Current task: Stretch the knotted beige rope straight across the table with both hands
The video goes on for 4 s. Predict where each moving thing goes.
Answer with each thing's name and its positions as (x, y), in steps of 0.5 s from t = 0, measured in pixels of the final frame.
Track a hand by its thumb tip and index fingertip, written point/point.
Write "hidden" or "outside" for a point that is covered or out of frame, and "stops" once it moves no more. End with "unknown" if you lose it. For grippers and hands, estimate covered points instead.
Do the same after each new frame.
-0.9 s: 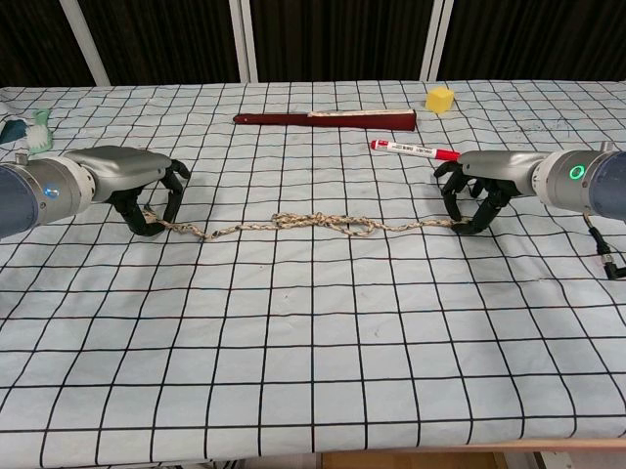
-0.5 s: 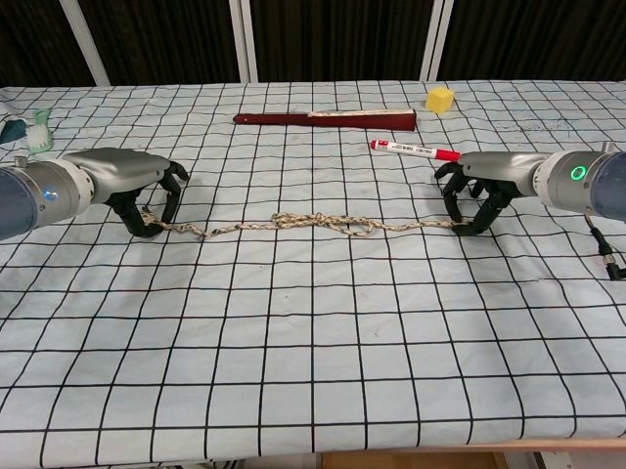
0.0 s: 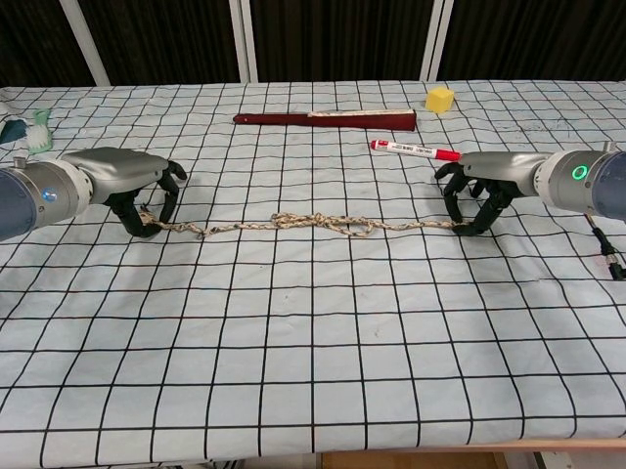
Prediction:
beige rope: (308, 224) (309, 218) (308, 201) (310, 194) (323, 181) (327, 174) (334, 209) (337, 218) (337, 218)
left robot hand: (155, 230)/(162, 223) (149, 220)/(156, 213) (132, 202)/(138, 195) (95, 177)/(101, 170) (52, 170)/(58, 163) (31, 174)/(36, 167) (30, 201)/(43, 181) (30, 208)/(65, 145) outside
right robot hand: (455, 230)/(459, 222) (463, 222)/(467, 214) (488, 202)/(492, 194) (544, 174)/(549, 166) outside outside (624, 223)/(624, 196) (624, 217)/(622, 157) outside

